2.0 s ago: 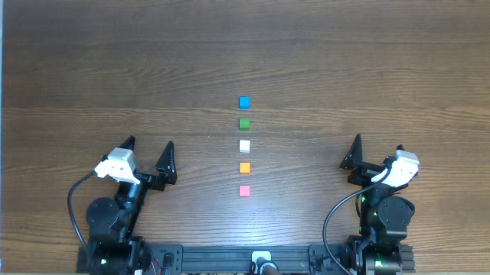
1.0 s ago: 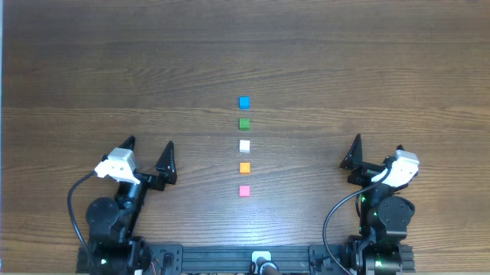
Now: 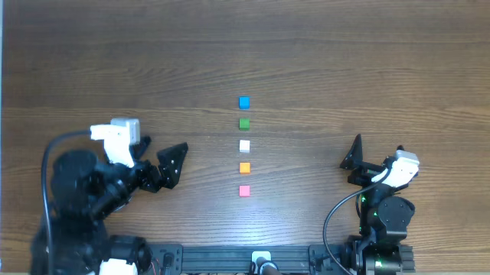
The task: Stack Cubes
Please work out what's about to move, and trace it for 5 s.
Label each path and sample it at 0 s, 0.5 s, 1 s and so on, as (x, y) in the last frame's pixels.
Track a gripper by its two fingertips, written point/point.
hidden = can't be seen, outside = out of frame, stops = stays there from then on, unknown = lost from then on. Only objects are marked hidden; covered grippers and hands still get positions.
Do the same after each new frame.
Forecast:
robot's left gripper: (152, 140)/(186, 145) (191, 152)/(223, 146) (224, 177)/(260, 172) (229, 190)/(264, 184) (230, 195)/(262, 191) (230, 193)/(260, 190) (232, 193)/(258, 191) (233, 193)/(254, 191) (237, 194)/(251, 192) stops

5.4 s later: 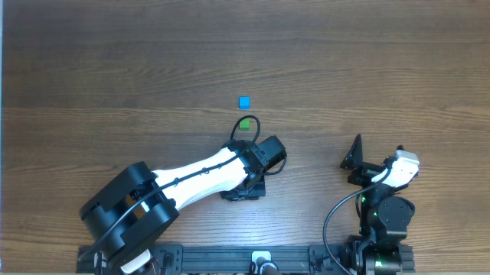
robot's left gripper: (241, 194)/(249, 194) (242, 185)/(250, 184) (243, 139)/(252, 138) (243, 140)/(251, 139) (241, 139)/(249, 139) (241, 142)/(249, 142) stops

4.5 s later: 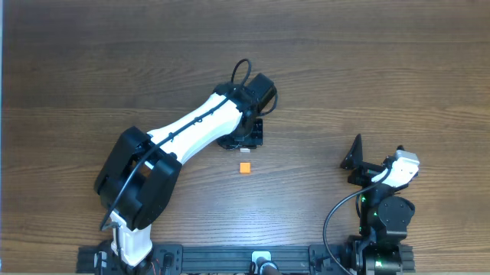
robot's left gripper: (241, 145)/(249, 145) (242, 145)/(250, 145) (241, 146)/(249, 146) (241, 145)/(249, 145) (241, 145)/(249, 145) (242, 144)/(250, 144) (243, 145)/(251, 145) (239, 145)/(254, 145) (231, 145)/(265, 144) (234, 156)/(269, 157) (231, 168)/(265, 167)

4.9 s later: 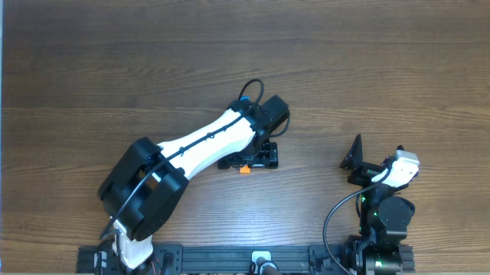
robot's left gripper: (231, 167)/(266, 166) (233, 171)/(264, 169) (232, 175)/(259, 173) (241, 173)/(252, 173) (243, 173)/(250, 173) (242, 171)/(250, 170) (251, 138)/(260, 137) (244, 137)/(252, 136) (243, 139)/(251, 139) (242, 141)/(250, 141) (242, 144)/(250, 143)

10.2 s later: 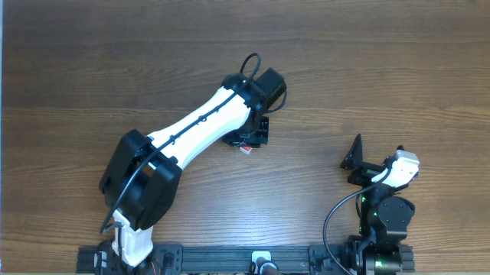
robot's left gripper: (243, 144)/(251, 145) (243, 144)/(251, 145) (243, 145)/(251, 145) (233, 144)/(262, 146) (231, 138)/(267, 137) (201, 93)/(246, 87) (83, 123)/(120, 106) (105, 144)/(139, 136) (123, 144)/(160, 145) (126, 140)/(165, 145) (131, 137)/(170, 144)

